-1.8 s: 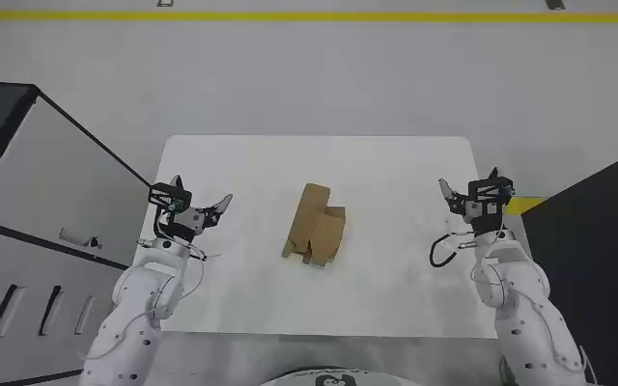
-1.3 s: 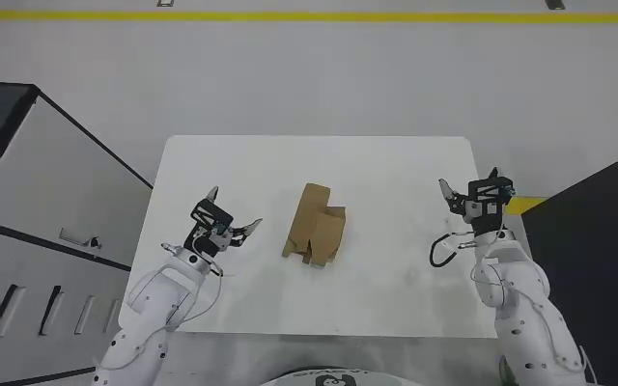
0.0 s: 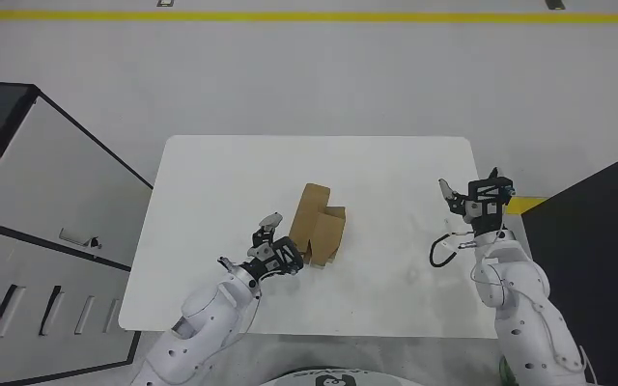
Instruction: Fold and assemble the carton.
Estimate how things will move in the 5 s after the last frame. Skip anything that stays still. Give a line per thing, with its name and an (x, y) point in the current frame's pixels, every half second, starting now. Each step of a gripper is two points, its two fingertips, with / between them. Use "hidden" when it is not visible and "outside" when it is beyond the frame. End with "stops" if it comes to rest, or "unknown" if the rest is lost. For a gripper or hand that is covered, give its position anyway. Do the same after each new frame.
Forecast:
robot's left gripper: (273, 211)/(302, 256) (285, 222)/(307, 267) (281, 221)/(304, 263) (289, 222)/(313, 264) (287, 224)/(306, 254) (295, 227)/(308, 249) (300, 229)/(311, 249) (296, 228)/(308, 247) (301, 232)/(303, 234) (305, 219)/(305, 219) (311, 221)/(312, 221)

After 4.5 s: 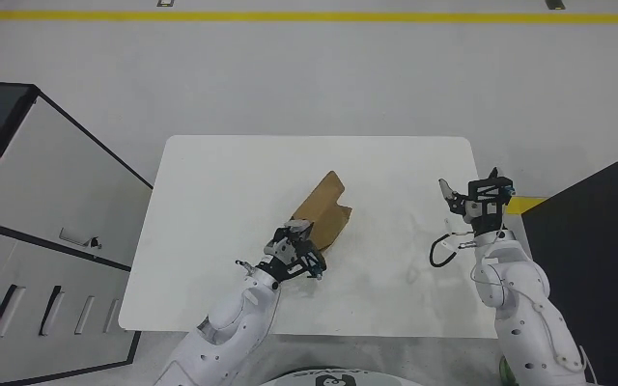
brown cardboard carton: (318, 216) (319, 218) (320, 220) (301, 199) (295, 197) (291, 196) (287, 196) (283, 194) (280, 188) (281, 181) (285, 182)
robot's left gripper: (305, 219)/(305, 219) (311, 221)/(312, 221) (309, 209)/(309, 209) (285, 186)/(285, 186) (274, 183)/(274, 183) (261, 180)/(261, 181) (254, 176)/(254, 177) (249, 174)/(250, 174) (246, 175)/(246, 175) (243, 166)/(244, 166) (246, 164)/(247, 164)

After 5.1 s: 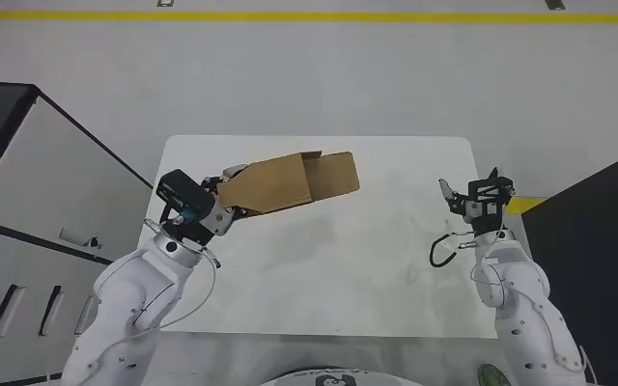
brown cardboard carton: (286, 182) (321, 190) (314, 187) (309, 188) (301, 197) (300, 198) (300, 198) (302, 198) (305, 199) (308, 201) (311, 204)
robot's left gripper: (253, 166)/(253, 167) (297, 172)/(297, 173) (295, 168)/(295, 169) (291, 169)/(292, 169) (277, 178)/(277, 179) (277, 178)/(277, 179) (277, 178)/(277, 179) (279, 182)/(280, 182) (280, 178)/(281, 179) (285, 182)/(286, 182) (289, 183)/(289, 184)
robot's right gripper: (437, 182)/(500, 173) (437, 182)/(500, 173) (437, 182)/(500, 173) (437, 182)/(500, 173) (437, 182)/(500, 173) (390, 219)/(429, 182) (383, 229)/(404, 189) (377, 236)/(384, 205) (389, 227)/(386, 205) (390, 218)/(372, 208) (379, 205)/(358, 203)

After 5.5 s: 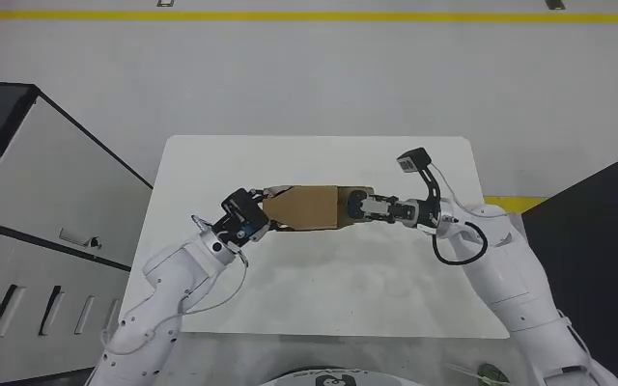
brown cardboard carton: (315, 207) (315, 209) (314, 209) (315, 211) (317, 212) (318, 208) (325, 197) (325, 197) (325, 198) (325, 201) (325, 204)
robot's left gripper: (292, 186)/(293, 186) (295, 188)/(295, 188) (292, 187)/(292, 187) (293, 189)/(294, 189) (294, 190)/(295, 191) (259, 163)/(292, 199) (216, 149)/(275, 198) stops
robot's right gripper: (361, 207)/(348, 205) (348, 215)/(340, 212) (338, 217)/(332, 213) (327, 216)/(323, 212) (319, 216)/(319, 215) (323, 210)/(323, 210) (335, 202)/(334, 202) (335, 202)/(334, 202) (335, 202)/(334, 202) (332, 205)/(332, 205) (340, 208)/(340, 208)

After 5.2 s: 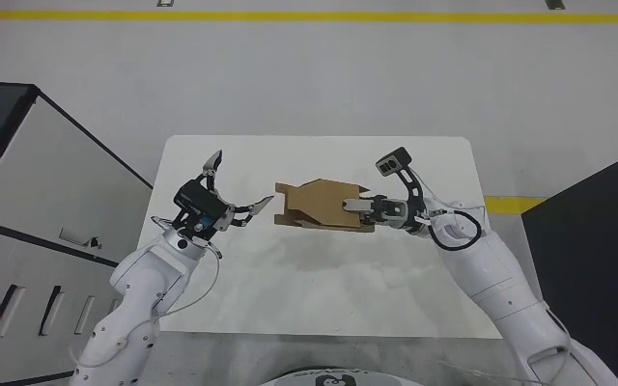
brown cardboard carton: (324, 206) (325, 209) (326, 213) (327, 217) (323, 217) (320, 223) (318, 230) (317, 238) (318, 241) (324, 238) (332, 221)
robot's left gripper: (216, 149)/(275, 198) (203, 161)/(254, 209) (212, 162)/(250, 198) (245, 184)/(246, 185) (274, 204)/(274, 205) (290, 210)/(290, 210) (291, 207)/(291, 208) (292, 206)/(293, 207) (300, 207)/(300, 207) (301, 202)/(301, 203) (282, 194)/(282, 195)
robot's right gripper: (340, 208)/(340, 208) (338, 213)/(338, 213) (339, 213)/(339, 214) (344, 215)/(343, 216) (336, 215)/(336, 216) (334, 224)/(334, 224) (333, 234)/(333, 234) (330, 244)/(330, 244) (331, 248)/(330, 248) (334, 245)/(334, 245) (346, 224)/(345, 225)

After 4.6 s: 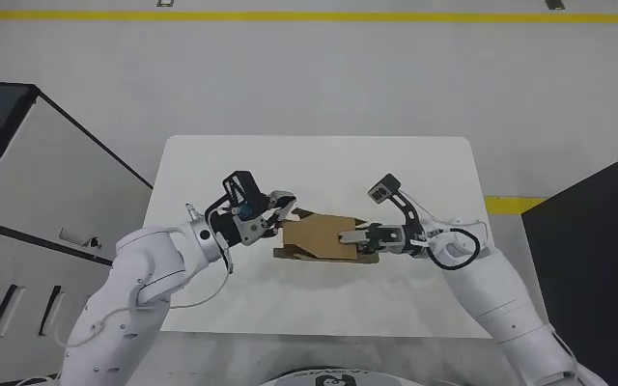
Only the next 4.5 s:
brown cardboard carton: (325, 237) (333, 217) (331, 211) stops
robot's left gripper: (296, 198)/(296, 198) (281, 196)/(282, 196) (288, 203)/(288, 203) (299, 210)/(299, 211) (299, 215)/(299, 216) (295, 215)/(295, 216) (303, 223)/(303, 224) (309, 224)/(309, 225) (310, 224)/(311, 224) (279, 196)/(279, 196)
robot's right gripper: (337, 241)/(336, 241) (347, 221)/(346, 221) (342, 214)/(342, 214) (340, 215)/(339, 216) (338, 211)/(338, 211) (333, 212)/(333, 212) (333, 209)/(333, 209) (333, 208)/(332, 208) (332, 208)/(332, 208) (344, 210)/(344, 210)

